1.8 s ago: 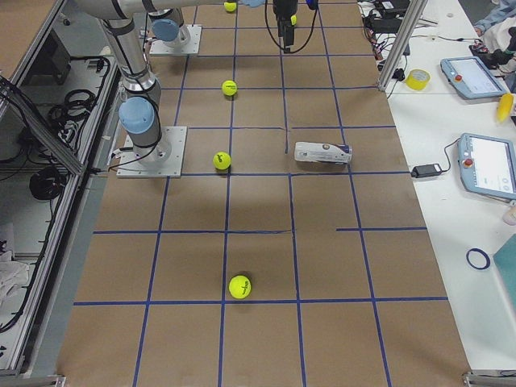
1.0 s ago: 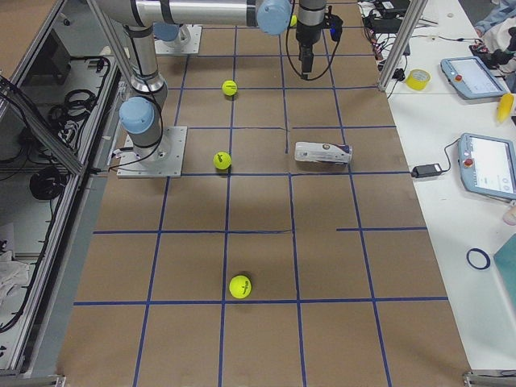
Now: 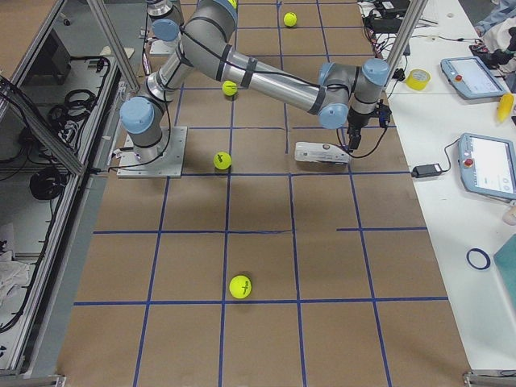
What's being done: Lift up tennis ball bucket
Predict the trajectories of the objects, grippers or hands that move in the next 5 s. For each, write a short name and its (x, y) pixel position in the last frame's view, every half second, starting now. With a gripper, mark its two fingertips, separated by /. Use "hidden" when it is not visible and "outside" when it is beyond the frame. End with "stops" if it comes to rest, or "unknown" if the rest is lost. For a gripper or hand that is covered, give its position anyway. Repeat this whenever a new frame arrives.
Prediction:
clear tennis ball can with white label: (322, 153) (322, 153) (322, 153) (322, 152) (319, 145) (312, 126) (305, 107) (301, 93) (296, 78) stops
left gripper: (352, 152)/(351, 144) (350, 158)/(350, 149) (348, 164)/(349, 155) (347, 167)/(348, 158) (344, 157)/(345, 150) (338, 135)/(337, 128) (332, 113)/(330, 106) (321, 88)/(314, 83) (309, 62)/(298, 59) (304, 61)/(290, 60) (302, 57)/(285, 58)

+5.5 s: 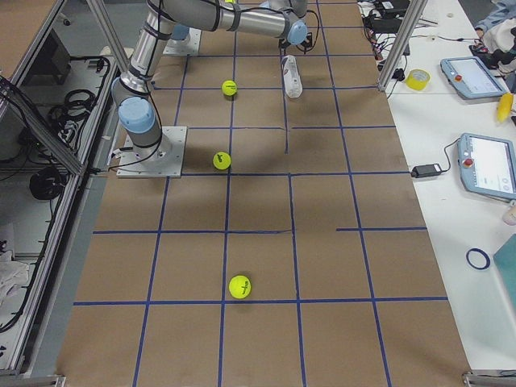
clear tennis ball can with white label: (292, 77) (292, 77) (292, 77) (292, 77) (292, 77) (292, 77) (297, 70) (303, 61) (309, 52) (311, 46) (314, 40)
left gripper: (304, 50)/(281, 51) (306, 44)/(283, 42) (304, 39)/(284, 35) (296, 37)/(284, 34) (288, 42)/(283, 39) (282, 51)/(280, 46) (278, 54)/(278, 48) (276, 54)/(275, 49) (274, 55)/(274, 49) (276, 54)/(276, 48) (278, 53)/(278, 48)
right gripper: outside outside outside outside outside (286, 54)/(293, 54) (292, 48)/(299, 48) (300, 41)/(306, 41) (307, 34)/(312, 34) (309, 31)/(314, 31) (311, 27)/(316, 28)

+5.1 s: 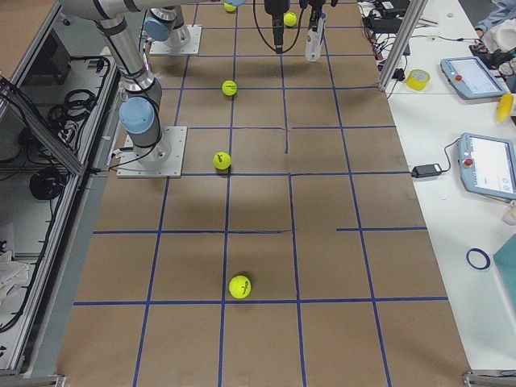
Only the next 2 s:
right gripper: (312, 27)/(316, 27) (309, 33)/(313, 34) (307, 38)/(312, 39) outside outside

